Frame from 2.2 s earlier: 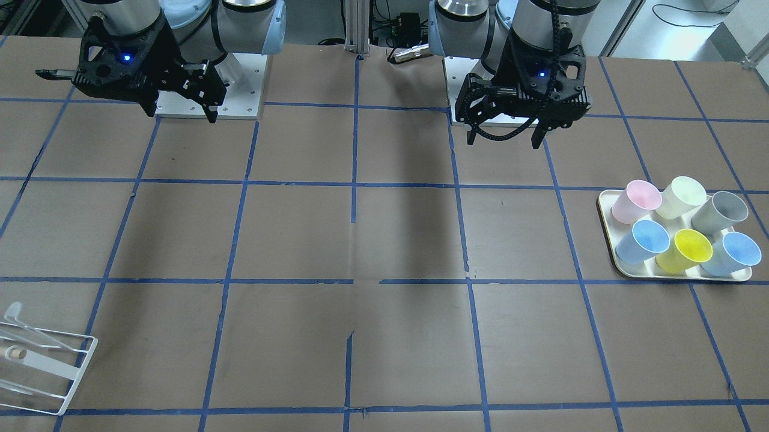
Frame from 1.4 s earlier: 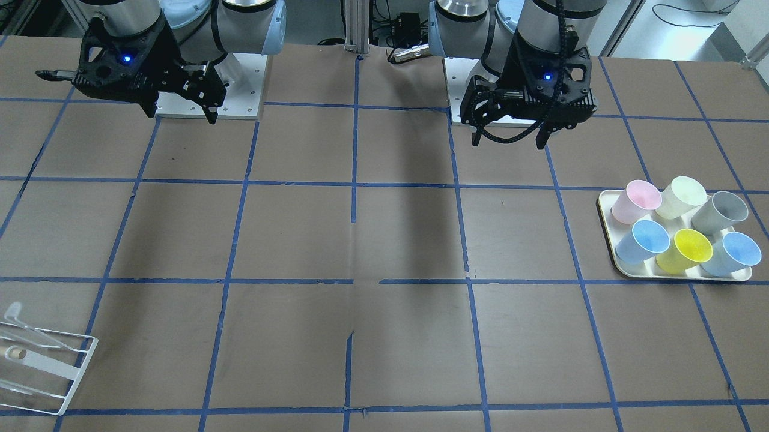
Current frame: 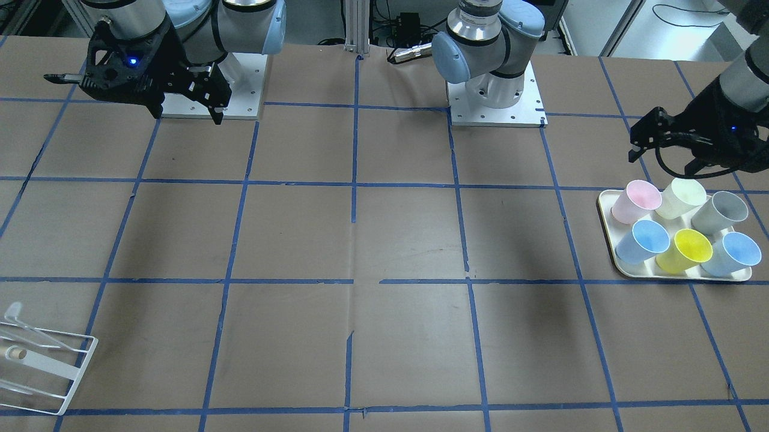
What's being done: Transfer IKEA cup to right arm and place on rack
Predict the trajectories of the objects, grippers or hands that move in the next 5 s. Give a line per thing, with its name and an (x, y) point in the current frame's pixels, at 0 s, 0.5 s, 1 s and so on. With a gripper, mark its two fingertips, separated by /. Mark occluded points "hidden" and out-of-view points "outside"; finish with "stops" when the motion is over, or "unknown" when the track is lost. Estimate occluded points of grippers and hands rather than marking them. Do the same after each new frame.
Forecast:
light grey plastic cup: (720, 212) (720, 212) (720, 212) (720, 212) (720, 212) (720, 212) (726, 209) (745, 190) (738, 169) (684, 160) (606, 157)
robot's left gripper: (681, 173)/(630, 159) (739, 189)/(690, 178) outside/(724, 194) (768, 216)/(727, 204) (761, 222)/(724, 209) (746, 224)/(723, 216) (736, 219)/(735, 219) (760, 202)/(759, 202) (756, 183)/(755, 182) (697, 176)/(696, 174) (615, 172)/(615, 170)
robot's right gripper: (217, 121)/(162, 116) (221, 124)/(167, 120) (262, 138)/(219, 153) (290, 106)/(269, 144) (305, 90)/(301, 137) (308, 88)/(307, 136) (307, 82)/(311, 132) (309, 82)/(315, 132) (306, 76)/(315, 128) (307, 78)/(316, 128) (314, 88)/(323, 134)

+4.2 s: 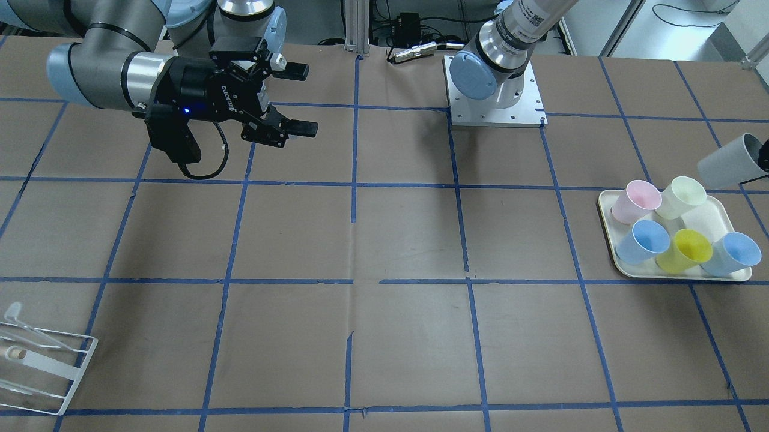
light grey plastic cup: (732, 162) (654, 159) (576, 156) (500, 153) (432, 151) (395, 145) (358, 140) (352, 136) (351, 133) stops
robot's left gripper: (737, 179)/(736, 178) (669, 175)/(669, 174) (574, 172)/(575, 170) (486, 165)/(486, 164) (416, 167)/(416, 165) (362, 171)/(362, 170) (347, 159)/(347, 158) (346, 147)/(346, 146) (345, 145)/(345, 143) (346, 143)/(346, 142) (348, 146)/(348, 130)
robot's right gripper: (306, 77)/(316, 128) (307, 81)/(317, 130) (316, 90)/(326, 134) (317, 92)/(326, 135) (326, 103)/(334, 142) (330, 103)/(338, 140) (331, 105)/(341, 141) (329, 114)/(341, 146) (332, 112)/(342, 141) stops

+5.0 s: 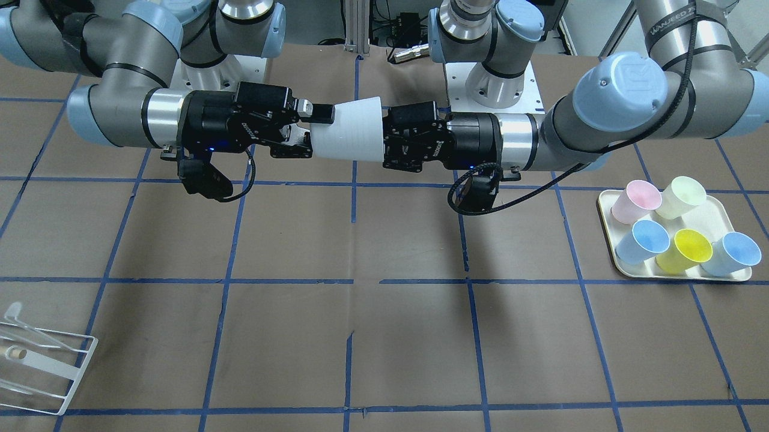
light grey plastic cup: (348, 130) (328, 140) (307, 151) (277, 163) (209, 181) (142, 200) (83, 239) (37, 275) (18, 292) (22, 297) (25, 303)
robot's left gripper: (349, 146)/(349, 130) (373, 156)/(378, 123) (437, 144)/(457, 107) (449, 125)/(469, 78) (471, 114)/(473, 64) (480, 116)/(453, 73) (478, 113)/(434, 77) (512, 125)/(455, 107) (543, 137)/(482, 133) (540, 146)/(482, 144) (553, 154)/(493, 154)
robot's right gripper: (333, 116)/(342, 139) (322, 114)/(332, 138) (268, 123)/(286, 148) (280, 148)/(275, 165) (229, 170)/(205, 176) (157, 185)/(119, 190) (100, 228)/(56, 235) (46, 265)/outside (21, 273)/outside (27, 282)/outside (36, 289)/outside

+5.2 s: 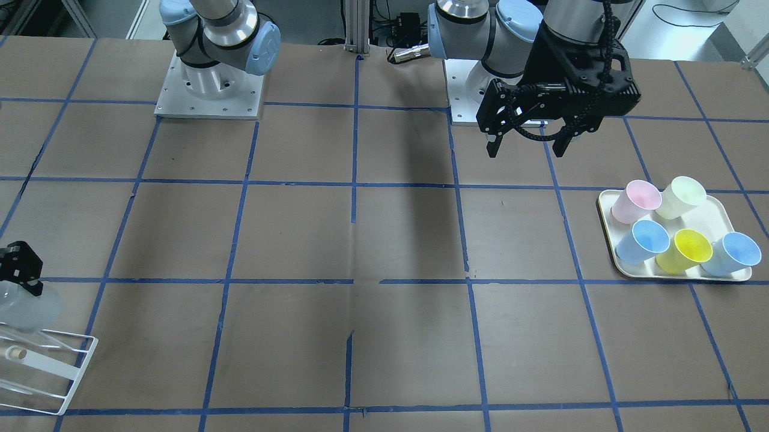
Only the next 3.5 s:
robot's right gripper: (39, 291)/outside (44, 295)/(2, 303) (46, 292)/outside (24, 267)/outside (62, 196)/outside (169, 149)/(105, 150) (210, 122)/(151, 122) (211, 114)/(152, 114)

